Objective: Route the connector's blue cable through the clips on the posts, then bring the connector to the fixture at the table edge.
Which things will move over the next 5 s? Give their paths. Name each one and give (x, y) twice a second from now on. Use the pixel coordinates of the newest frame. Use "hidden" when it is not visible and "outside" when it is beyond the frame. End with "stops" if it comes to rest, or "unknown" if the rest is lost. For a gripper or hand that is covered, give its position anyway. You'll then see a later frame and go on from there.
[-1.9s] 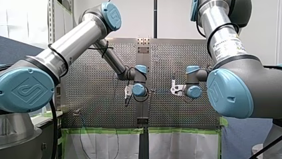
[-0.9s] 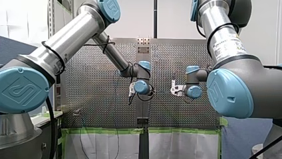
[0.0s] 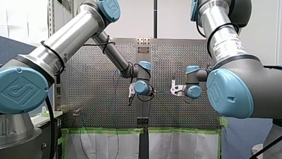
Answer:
thin blue cable: (115, 110) (115, 110) (115, 110) (115, 110) (115, 110) (115, 110) (115, 110) (115, 110) (115, 110) (117, 107) (121, 104)
robot's left gripper: (151, 92) (151, 89) (148, 81) (148, 74) (145, 69) (140, 65) (136, 73) (131, 89) (126, 93) (123, 96) (121, 95)
robot's right gripper: (182, 89) (182, 89) (182, 90) (182, 90) (182, 90) (181, 90) (181, 91) (181, 91) (181, 91) (186, 86) (192, 75)

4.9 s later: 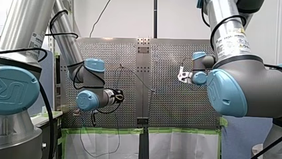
thin blue cable: (120, 104) (124, 102) (128, 99) (130, 98) stops
robot's right gripper: (190, 78) (199, 67) (209, 69) (210, 67) (212, 66) (213, 66) (212, 68) (210, 67) stops

